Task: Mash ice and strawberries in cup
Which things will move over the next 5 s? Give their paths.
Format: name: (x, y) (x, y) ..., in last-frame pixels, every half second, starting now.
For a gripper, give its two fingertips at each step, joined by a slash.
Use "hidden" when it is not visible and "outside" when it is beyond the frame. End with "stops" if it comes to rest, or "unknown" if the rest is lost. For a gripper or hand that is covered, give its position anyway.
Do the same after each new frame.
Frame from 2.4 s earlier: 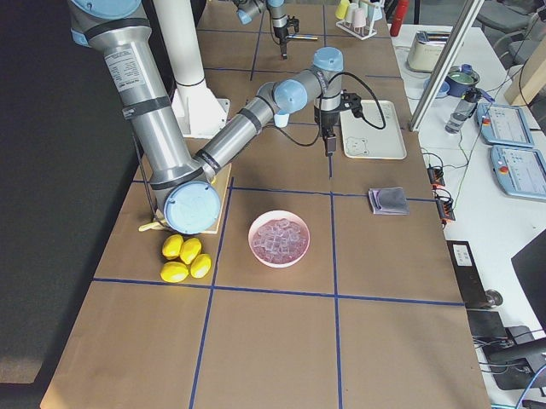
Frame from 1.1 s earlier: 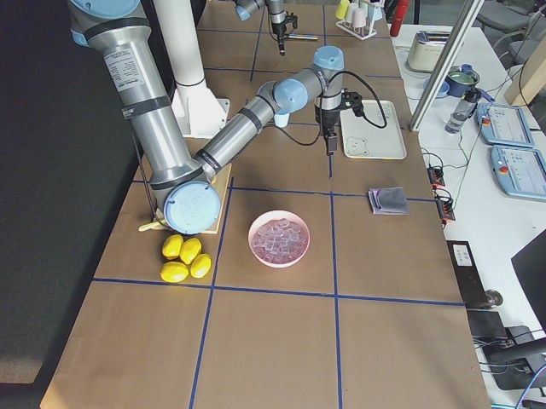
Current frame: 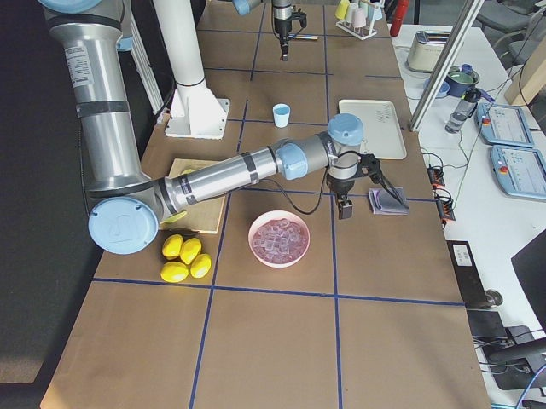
small red strawberry: (284, 59) (283, 77) (283, 91) (283, 99) (282, 106) hidden hidden hidden hidden hidden hidden
robot's left gripper: (284, 60)/(284, 63) (282, 80)/(283, 83) (281, 94)/(282, 97) (283, 105)/(284, 108) (282, 106)/(283, 109) (281, 99)/(284, 107) (285, 78)/(286, 86) (291, 56)/(290, 66) (298, 35)/(296, 44) (302, 23)/(300, 33) (304, 27)/(303, 35)
robot's right gripper: (333, 196)/(342, 219) (326, 235)/(336, 262) (320, 243)/(330, 272) (320, 244)/(329, 272) (320, 243)/(329, 272) (320, 244)/(329, 272) (319, 245)/(328, 274) (313, 253)/(322, 282) (318, 257)/(324, 287) stops

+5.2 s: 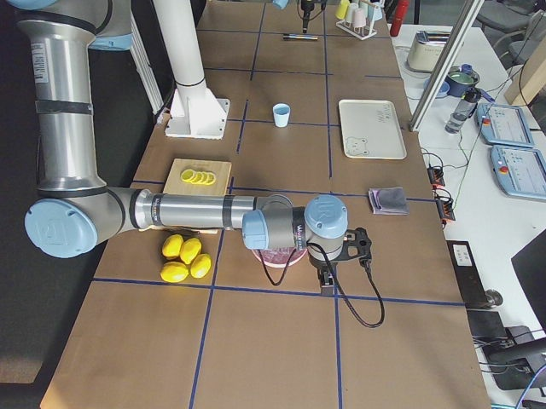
robot's left gripper: (304, 27)/(303, 35) (306, 29)/(305, 38) (307, 32)/(307, 40) (307, 34)/(307, 42) (308, 34)/(307, 42) (307, 34)/(307, 42) (307, 35)/(307, 43) (308, 36)/(307, 44) (308, 37)/(308, 44) (308, 41)/(308, 43) (312, 39)/(312, 41)

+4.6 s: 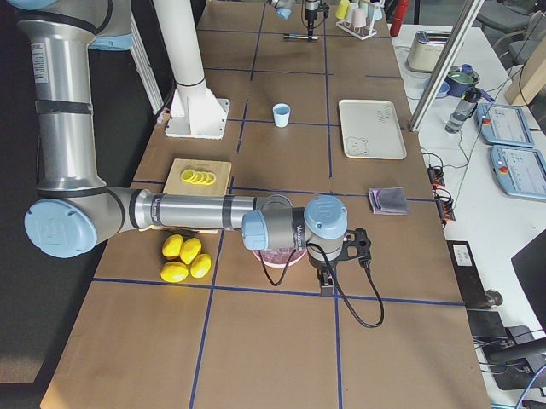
metal muddler with black tip: (300, 37) (310, 32) (320, 27) (326, 28) (330, 31) (319, 45) (308, 57) (297, 69) (291, 79) (290, 84) (289, 90)
robot's left gripper: (308, 41)/(308, 43) (315, 38)/(314, 40) (331, 29)/(329, 31) (344, 21)/(342, 23) (343, 23)/(340, 24) (325, 40)/(322, 40) (304, 58)/(300, 59) (300, 61)/(296, 62) (300, 70)/(296, 71) (301, 75)/(297, 77) (298, 81)/(294, 82)
robot's right gripper: (321, 257)/(324, 288) (321, 256)/(325, 287) (322, 253)/(326, 284) (323, 252)/(326, 283) (318, 259)/(320, 290) (310, 262)/(311, 293) (308, 263)/(308, 295) stops

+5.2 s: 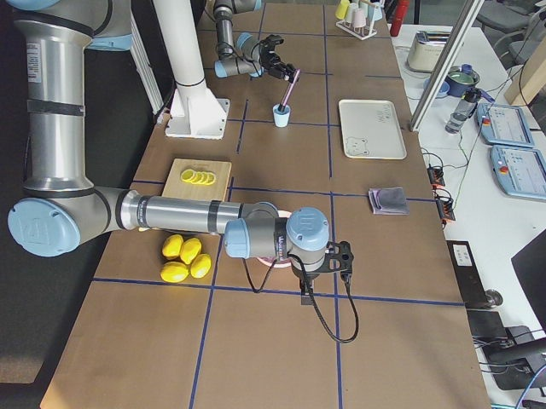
metal muddler with black tip: (289, 92) (289, 93) (288, 94) (288, 94) (287, 95) (287, 96) (287, 96) (287, 96) (291, 89) (300, 74) (307, 60)
robot's left gripper: (298, 81)/(293, 83) (297, 82)/(293, 84) (296, 83)/(292, 84) (296, 84)/(292, 85) (296, 85)/(292, 86) (295, 86)/(290, 87) (294, 87)/(290, 89) (295, 87)/(290, 89) (296, 83)/(292, 84) (305, 62)/(300, 63) (322, 50)/(318, 50)

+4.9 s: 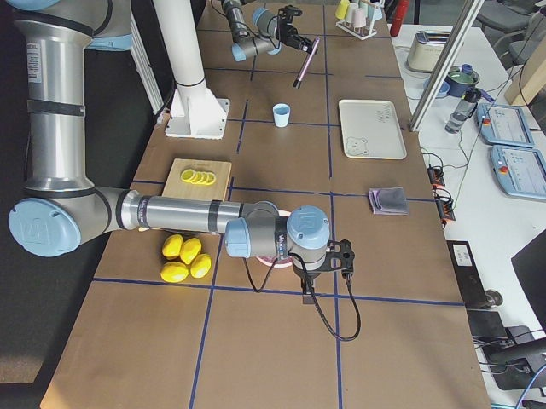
metal muddler with black tip: (306, 63) (309, 50) (312, 38) (309, 33) (299, 35) (296, 35) stops
robot's left gripper: (318, 52)/(314, 53) (334, 43)/(331, 42) (335, 33)/(334, 33) (315, 35)/(316, 35) (306, 39)/(306, 41) (304, 39)/(303, 41) (304, 38)/(304, 41) (301, 36)/(301, 39) (302, 32)/(301, 39) (304, 26)/(304, 32) (309, 5)/(307, 12)

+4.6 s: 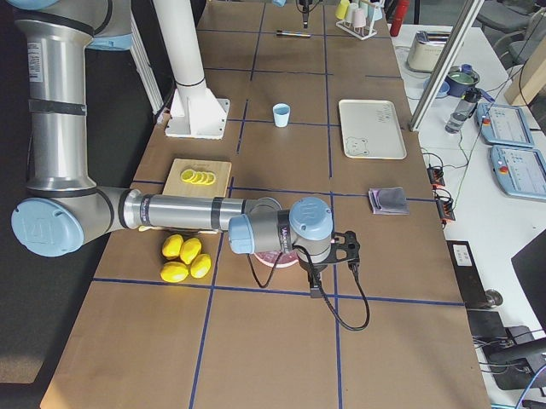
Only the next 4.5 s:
robot's left gripper: (305, 24)/(304, 30) (309, 0)/(307, 8) outside/(305, 1) stops

